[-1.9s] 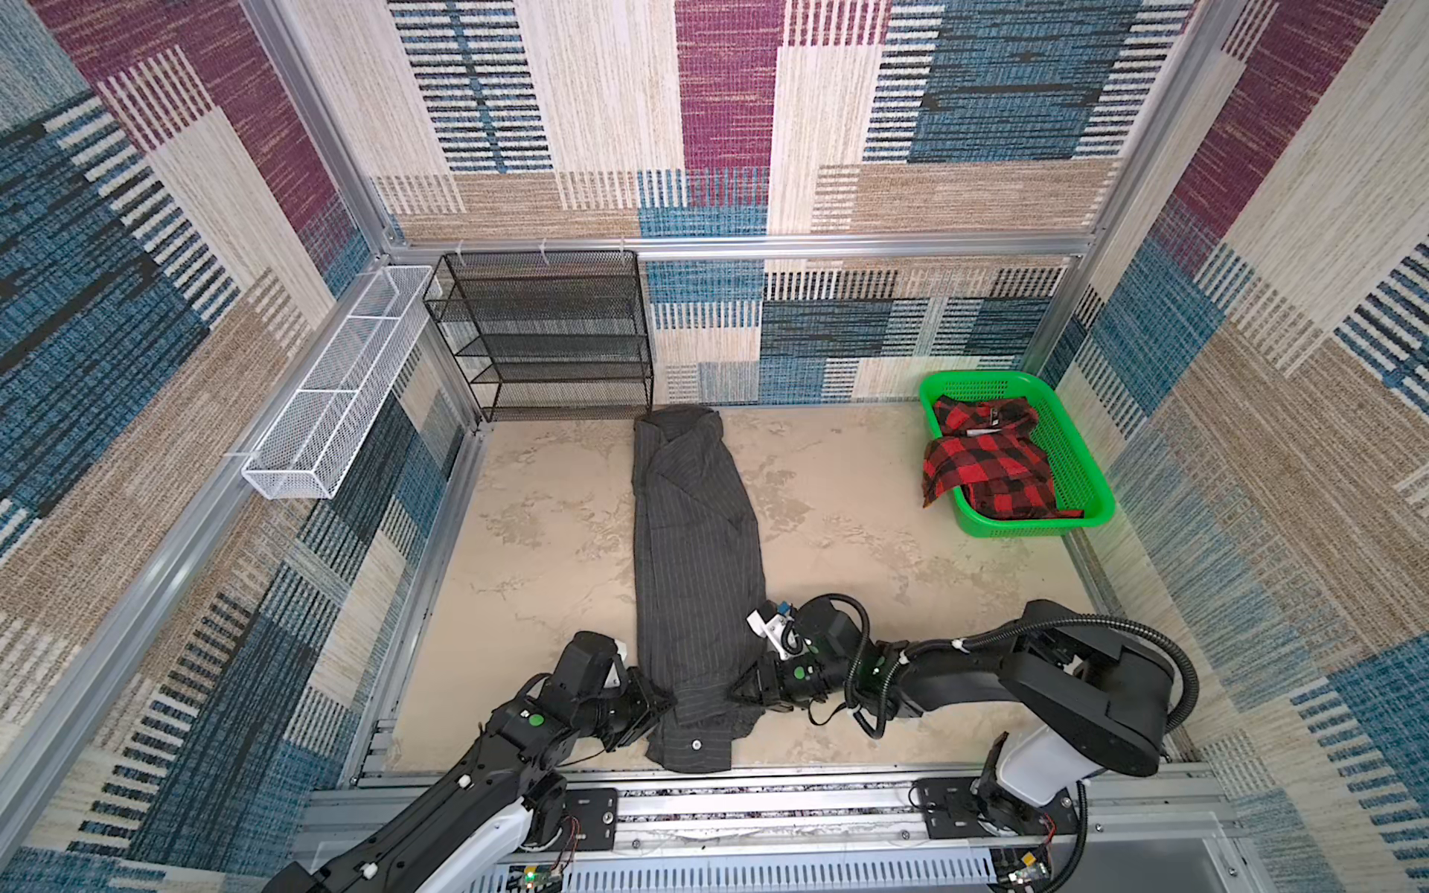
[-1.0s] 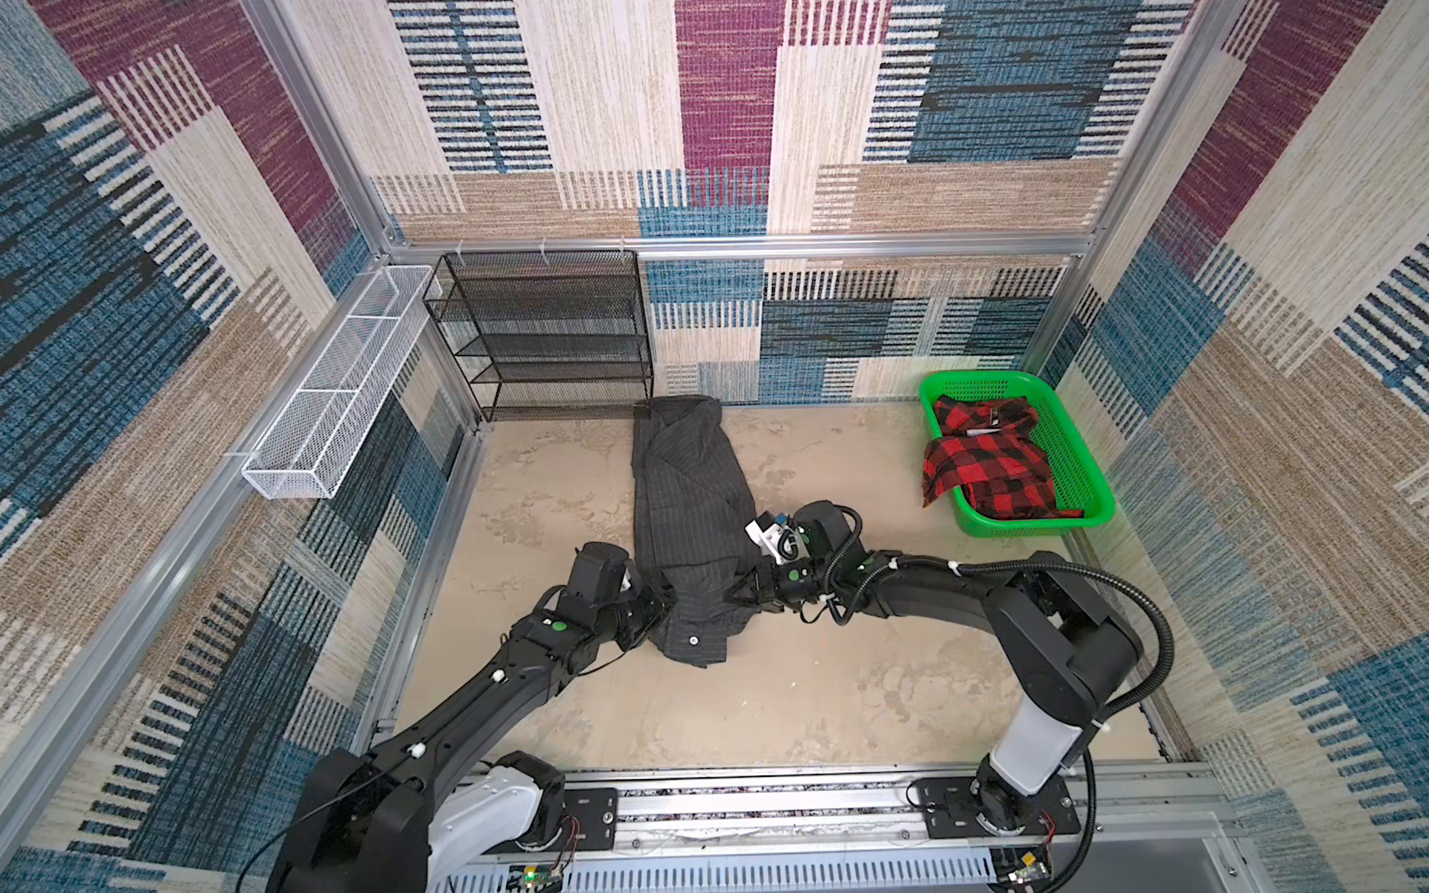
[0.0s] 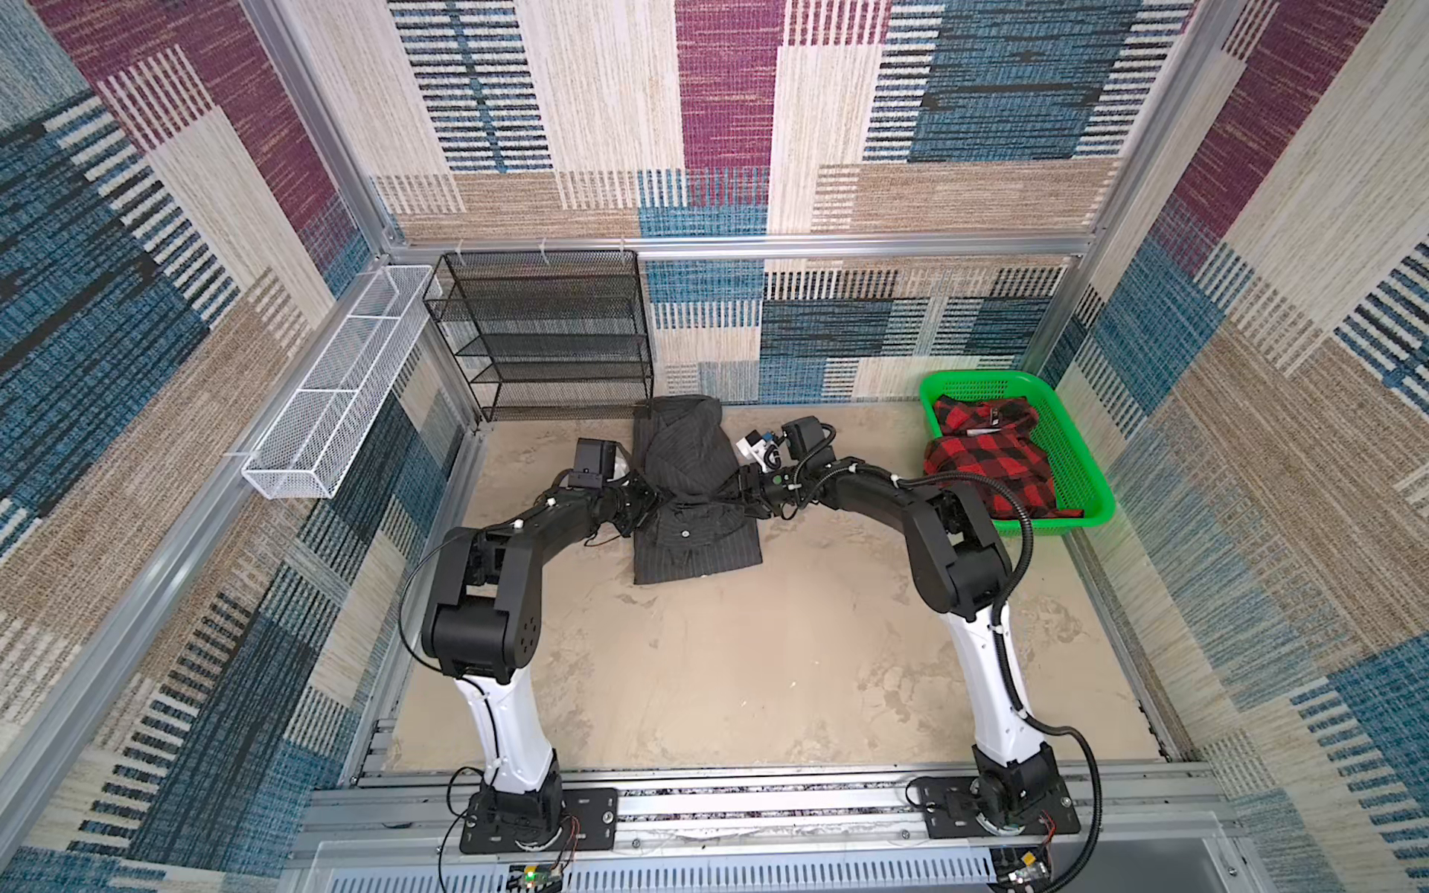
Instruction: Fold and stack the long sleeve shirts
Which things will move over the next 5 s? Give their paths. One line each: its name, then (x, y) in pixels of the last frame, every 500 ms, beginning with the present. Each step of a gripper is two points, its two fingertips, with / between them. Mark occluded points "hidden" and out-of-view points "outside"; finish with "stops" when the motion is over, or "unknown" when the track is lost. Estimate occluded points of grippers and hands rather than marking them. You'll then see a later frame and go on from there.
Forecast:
robot's left gripper: (665, 509)/(675, 495) (645, 481)/(660, 457) (639, 476)/(658, 434) (639, 484)/(653, 438) (639, 485)/(653, 439) (642, 485)/(655, 439) (637, 480)/(651, 434) (637, 477)/(649, 431) stops
robot's right gripper: (710, 498)/(722, 507) (706, 474)/(727, 490) (712, 469)/(735, 481) (667, 527)/(675, 524) (653, 533)/(659, 530) (650, 469)/(656, 467) (665, 483)/(672, 480) (666, 518)/(671, 515) (667, 479)/(672, 477) (675, 415)/(680, 414) (681, 457)/(691, 454)

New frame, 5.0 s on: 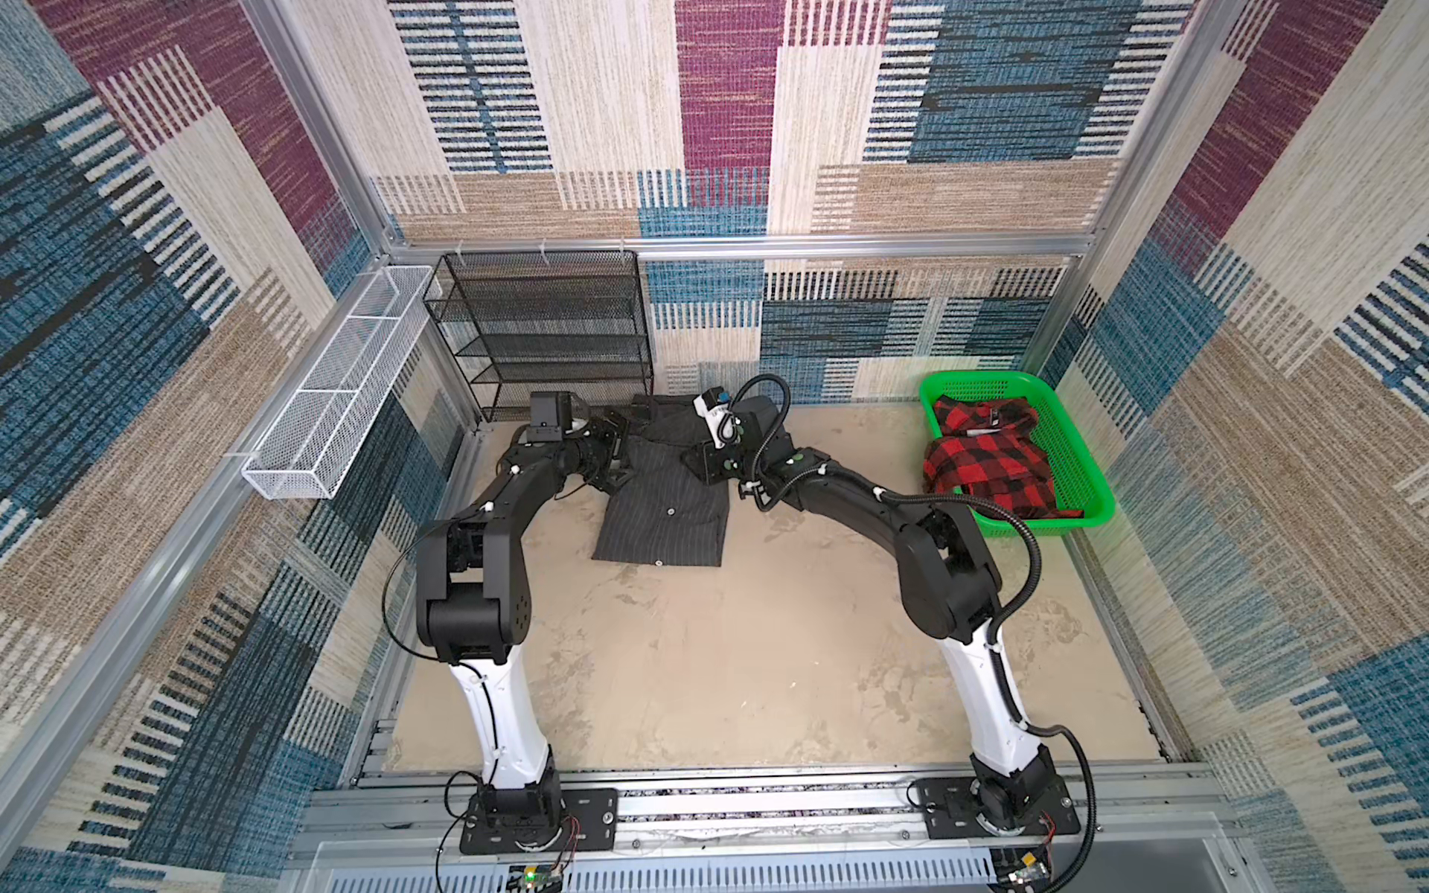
dark gray pinstriped shirt: (668, 484) (661, 485) (654, 486) (650, 489) (652, 496) (652, 496) (666, 496) (684, 496) (702, 496) stops
robot's left gripper: (634, 470)/(646, 423) (651, 446)/(657, 429) (632, 435)/(636, 425) (603, 446)/(614, 424) (624, 417)/(634, 398) (613, 484)/(624, 464) (613, 541)/(623, 521) (613, 553)/(623, 535) (619, 565)/(629, 546) (620, 567)/(632, 546) (699, 553)/(701, 549)
robot's right gripper: (681, 457)/(691, 454) (675, 527)/(682, 525) (633, 579)/(639, 577) (621, 541)/(627, 539) (655, 498)/(671, 495) (678, 469)/(700, 465) (690, 480)/(695, 479) (721, 478)/(721, 477) (749, 473)/(750, 472) (753, 495)/(778, 491) (727, 454)/(743, 449)

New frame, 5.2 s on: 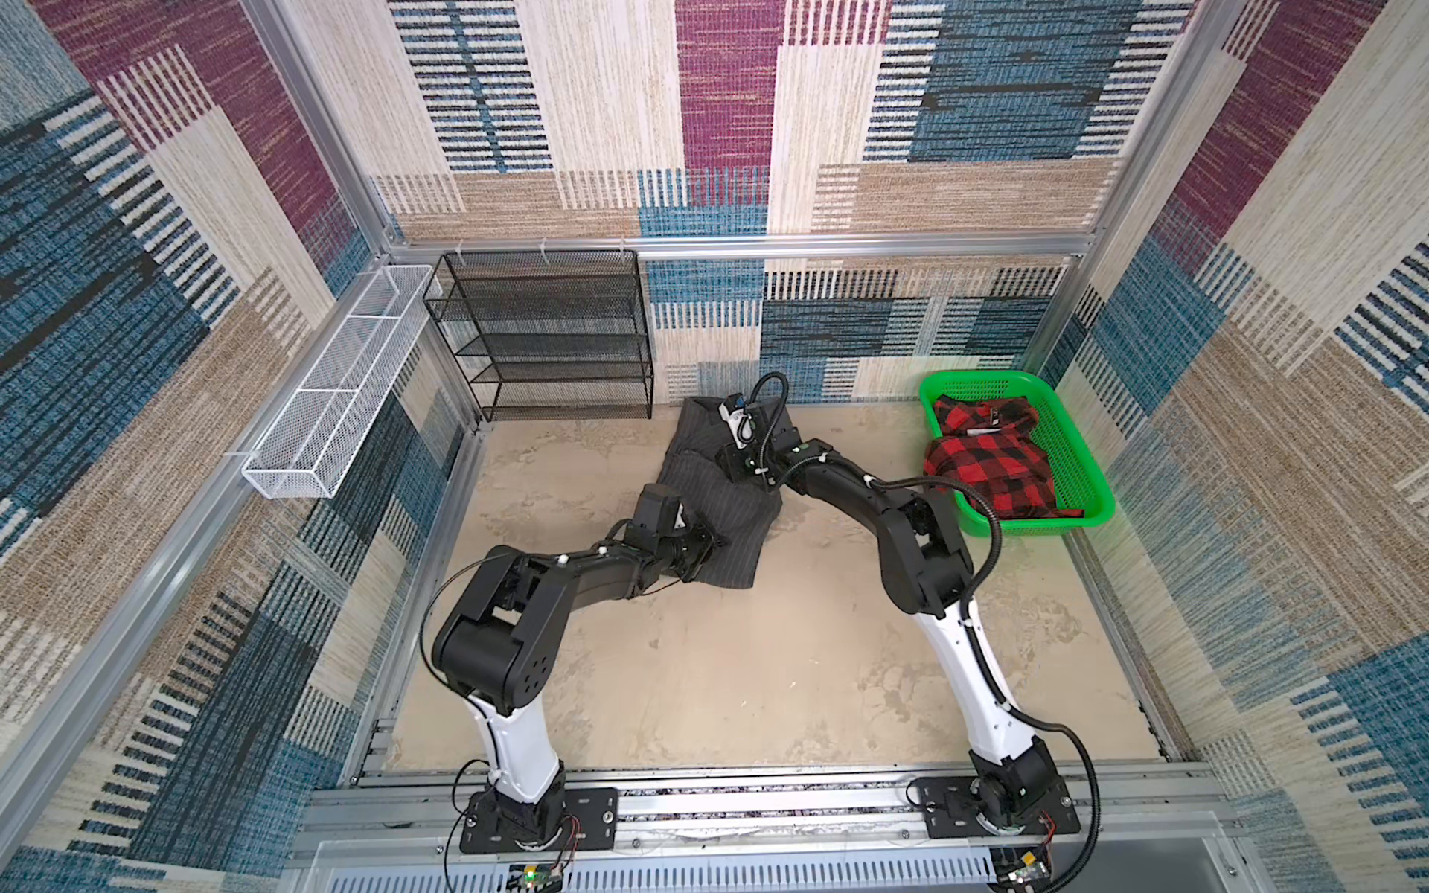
dark gray pinstriped shirt: (714, 496) (717, 508) (717, 552) (717, 563) (718, 559) (718, 557) (712, 556) (704, 553) (698, 551) stops
robot's left gripper: (728, 542)/(728, 542) (684, 566)/(684, 565) (614, 554)/(627, 536) (599, 585)/(611, 564) (590, 566)/(613, 526) (593, 554)/(617, 519) (609, 559)/(630, 533) (612, 559)/(626, 545) (606, 606)/(629, 583) (614, 618)/(621, 611) (603, 597)/(604, 595)
robot's right gripper: (718, 458)/(733, 452) (740, 486)/(754, 482) (748, 548)/(767, 548) (707, 536)/(721, 535) (710, 511)/(722, 509) (714, 548)/(723, 545) (712, 549)/(719, 548) (708, 543)/(714, 542) stops

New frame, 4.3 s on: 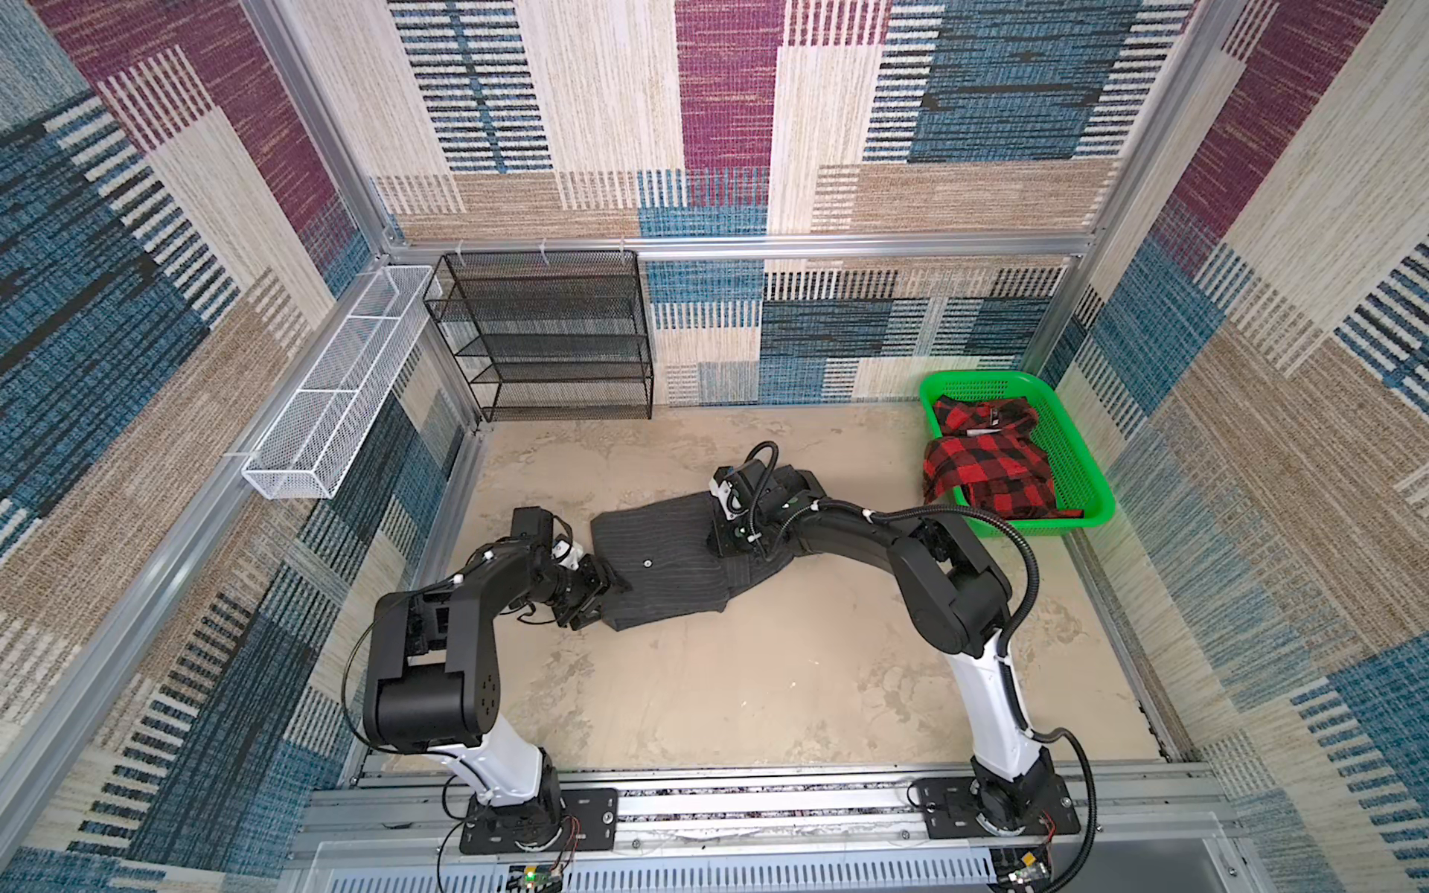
dark gray pinstriped shirt: (697, 551) (694, 551) (679, 547) (668, 551) (656, 555) (675, 557) (701, 559) (721, 558) (735, 553) (748, 551) (754, 551)
robot's left gripper: (609, 614)/(631, 591) (613, 613)/(614, 612) (592, 567)/(593, 566) (609, 541)/(610, 540) (626, 521)/(628, 520) (643, 527)/(645, 526) (662, 533)/(664, 533) (704, 540)/(706, 540) (742, 530)/(743, 531) (756, 535)/(758, 536) (780, 537)/(781, 539)
robot's right gripper: (709, 543)/(716, 542) (708, 545)/(714, 544) (678, 553)/(685, 551) (618, 558)/(623, 557) (610, 585)/(615, 584) (666, 557)/(673, 557) (741, 522)/(749, 522) (746, 537)/(752, 537) (768, 514)/(776, 517) (799, 526)/(807, 528) (792, 524)/(798, 526)

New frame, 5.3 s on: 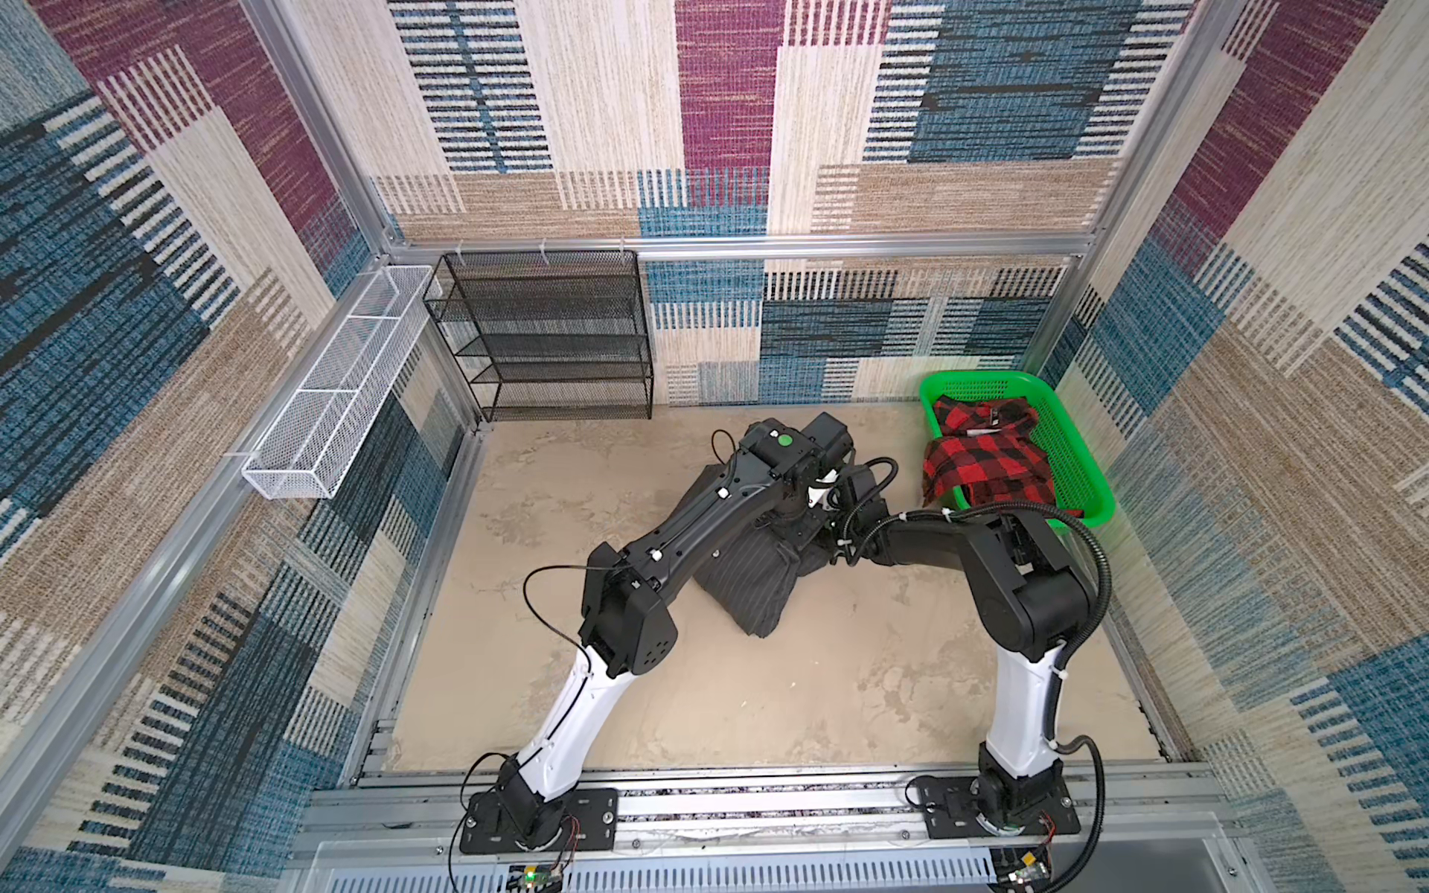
robot's left gripper: (787, 534)/(788, 535) (800, 527)/(801, 528) (796, 514)/(821, 533) (753, 472)/(781, 486) (679, 554)/(703, 553) (723, 575)/(741, 570) (741, 576)/(758, 570) (740, 580)/(755, 574) (718, 630)/(739, 620) (661, 551)/(683, 540) (628, 558)/(652, 544)
robot's right gripper: (794, 525)/(800, 527) (795, 527)/(800, 529) (795, 526)/(800, 528) (810, 516)/(822, 521) (810, 501)/(830, 504) (781, 530)/(789, 531) (823, 556)/(826, 556) (825, 567)/(829, 569) (791, 514)/(811, 516) (764, 533)/(788, 531) (745, 583)/(759, 580)

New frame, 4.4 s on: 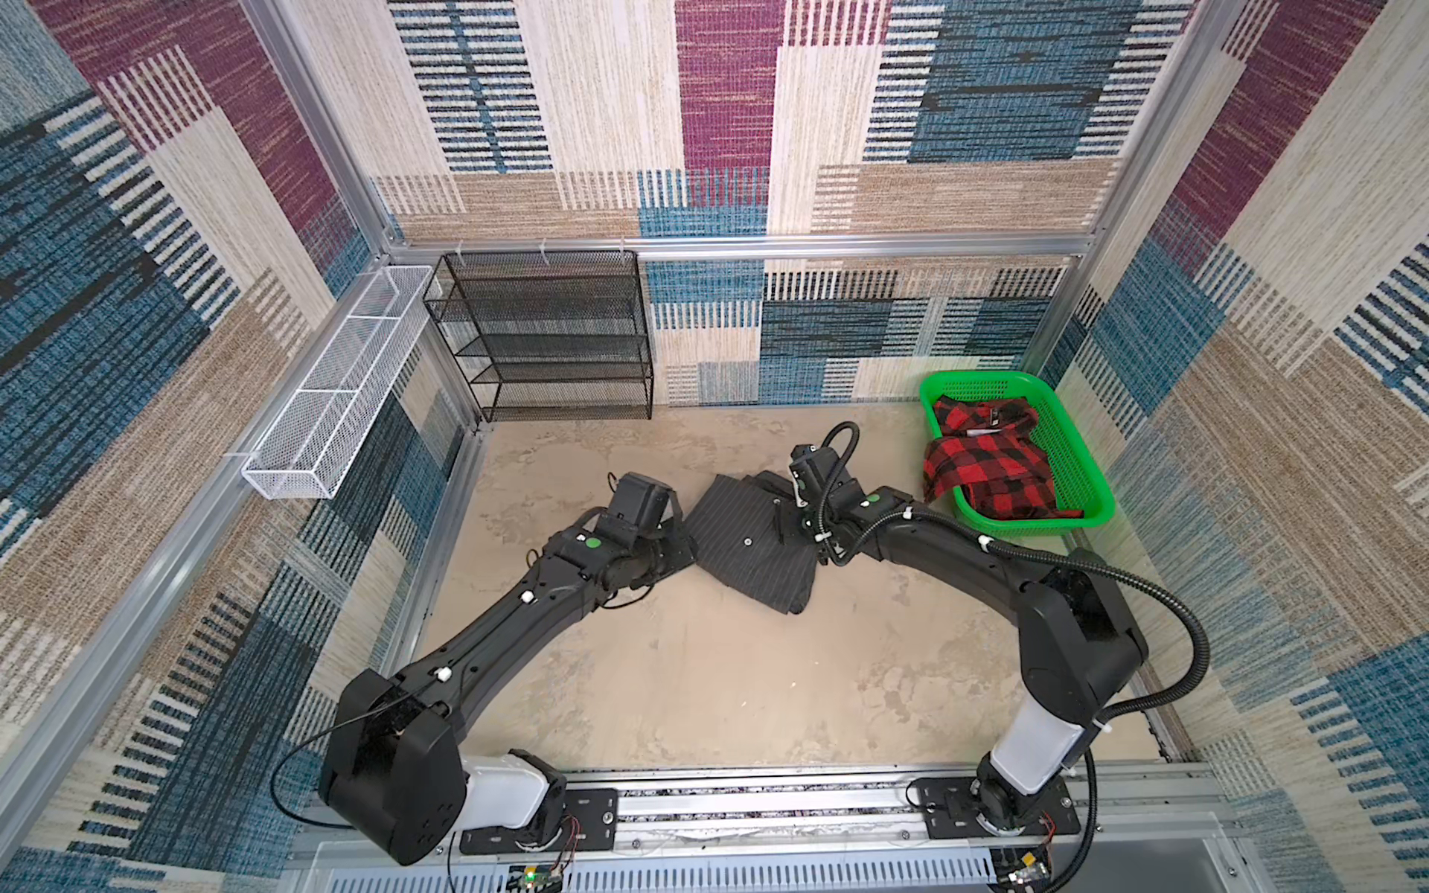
dark gray pinstriped shirt: (755, 540) (767, 566) (780, 593) (782, 596) (782, 596) (782, 596) (782, 596) (786, 594) (797, 587) stops
robot's left gripper: (675, 557)/(697, 546) (634, 557)/(658, 543) (636, 570)/(663, 555) (692, 546)/(714, 536) (719, 546)/(735, 540) (734, 546)/(734, 546) (713, 555)/(731, 549) (720, 557)/(725, 556) (752, 528)/(752, 528) (753, 522)/(775, 517) (708, 544)/(732, 537)
robot's right gripper: (776, 522)/(803, 520) (741, 568)/(756, 566) (774, 617)/(790, 609) (810, 577)/(836, 575) (818, 556)/(842, 560) (819, 550)/(823, 551) (823, 545)/(826, 546) (823, 546)/(825, 547) (844, 542)/(845, 542) (859, 565)/(876, 571) (832, 562)/(845, 565)

